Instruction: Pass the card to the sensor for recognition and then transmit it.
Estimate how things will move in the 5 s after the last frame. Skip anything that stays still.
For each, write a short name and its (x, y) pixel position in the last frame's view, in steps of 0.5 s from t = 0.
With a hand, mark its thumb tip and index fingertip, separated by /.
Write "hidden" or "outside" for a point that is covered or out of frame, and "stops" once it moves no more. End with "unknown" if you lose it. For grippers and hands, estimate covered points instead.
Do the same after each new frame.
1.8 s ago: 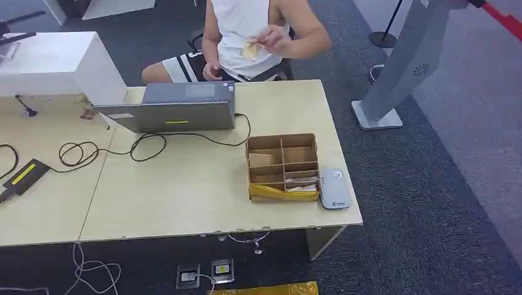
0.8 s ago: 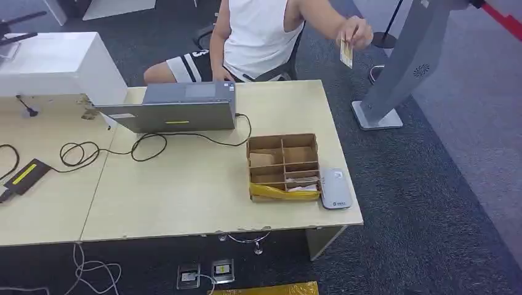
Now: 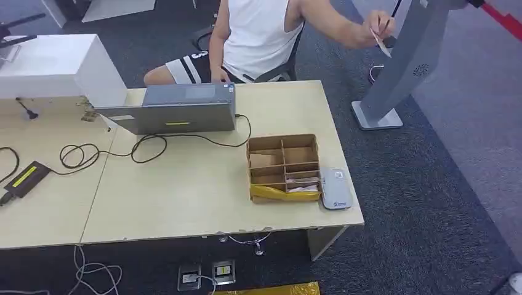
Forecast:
yellow printed card: (381, 43) (384, 53) (362, 72) (323, 102) (322, 119) (326, 117) (328, 118) (339, 123) (351, 129) (357, 144) (364, 160)
silver robot hand: outside outside (391, 108)/(419, 57) (326, 119)/(344, 65) (317, 125)/(328, 85) (321, 117)/(320, 112) (329, 123)/(319, 119) (337, 128)/(329, 123) (346, 133)/(339, 126) (352, 148)/(346, 144) (358, 164)/(352, 161)
human hand on the right: (373, 36)/(376, 32) (376, 46)/(381, 42) (353, 61)/(359, 60) (310, 89)/(318, 94) (306, 111)/(313, 115) (313, 111)/(320, 111) (260, 77)/(259, 82) (254, 78)/(252, 84) (247, 79)/(246, 86) stops

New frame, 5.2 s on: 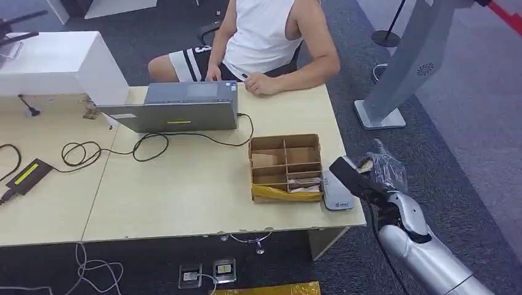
yellow printed card: (366, 166) (355, 174) (347, 181) (343, 183) (346, 170) (351, 153) (356, 137) (363, 111) (343, 97) (322, 101) (302, 109)
silver robot hand: (360, 170)/(355, 168) (351, 179)/(345, 177) (343, 186)/(336, 184) (339, 187)/(332, 185) (343, 174)/(337, 171) (348, 158)/(342, 154) (353, 141)/(348, 136) (363, 116)/(355, 109) (344, 103)/(335, 96) (333, 105)/(331, 90) (327, 110)/(332, 83)
human hand on the right: (246, 80)/(245, 87) (246, 81)/(245, 88) (245, 81)/(245, 88) (245, 82)/(245, 89) (246, 83)/(246, 90) (246, 84)/(247, 91) (246, 85)/(247, 92) (273, 78)/(276, 87) (319, 86)/(311, 97) (317, 93)/(310, 107) (302, 99)/(300, 116)

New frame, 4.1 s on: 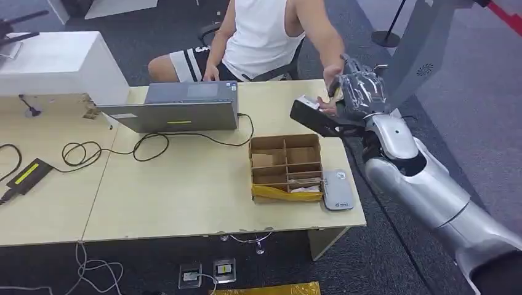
yellow printed card: (338, 95) (318, 103) (298, 111) (278, 119) stops
silver robot hand: (338, 100)/(330, 95) (332, 106)/(331, 88) (325, 111)/(333, 82) (319, 117)/(334, 76) (309, 142)/(319, 101) (298, 168)/(303, 126) (293, 185)/(295, 142) (297, 189)/(296, 146) (298, 192)/(298, 148) (296, 194)/(300, 150) (297, 194)/(303, 149)
human hand on the right: (329, 88)/(318, 99) (314, 94)/(308, 108) (299, 100)/(299, 117) (285, 106)/(289, 126) (285, 108)/(291, 128) (285, 111)/(292, 130) stops

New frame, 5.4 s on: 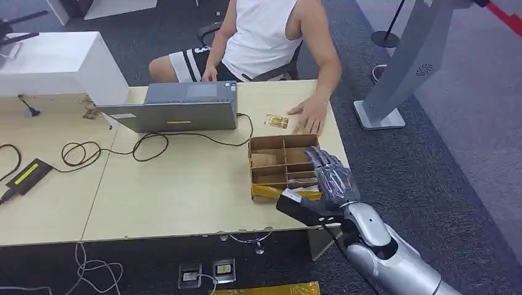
silver robot hand: (299, 194)/(305, 151) (300, 195)/(308, 152) (300, 195)/(308, 153) (300, 195)/(307, 153) (298, 195)/(303, 155) (290, 198)/(291, 158) (288, 202)/(286, 161) (295, 193)/(298, 152) (299, 189)/(304, 148) (297, 194)/(300, 152) (294, 198)/(296, 156)

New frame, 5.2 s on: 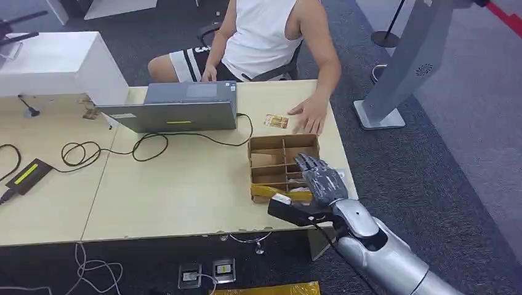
silver robot hand: (294, 200)/(294, 158) (295, 200)/(295, 160) (295, 200)/(296, 162) (296, 200)/(296, 163) (297, 197)/(298, 159) (300, 189)/(306, 150) (301, 188)/(307, 149) (299, 193)/(303, 159) (300, 193)/(301, 172) (303, 190)/(300, 182) (304, 187)/(300, 180)

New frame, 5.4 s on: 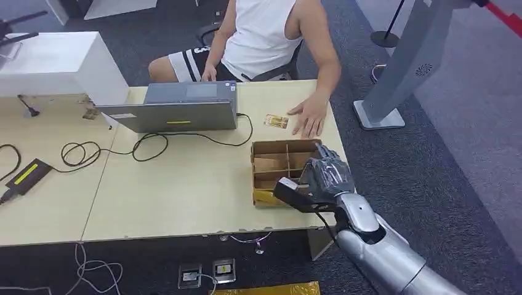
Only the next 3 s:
tan printed card: (306, 184) (314, 138) (308, 109) (312, 94) hidden hidden (285, 125)
silver robot hand: (306, 184)/(301, 178) (318, 129)/(315, 121) (314, 101)/(310, 95) (315, 90)/(312, 83) (326, 98)/(321, 93) (329, 98)/(348, 61) (337, 94)/(360, 47)
human hand on the right: (287, 113)/(293, 134) (289, 112)/(294, 131) (293, 103)/(301, 118) (296, 90)/(307, 102) (314, 95)/(315, 110) (312, 110)/(316, 125) (298, 119)/(296, 135)

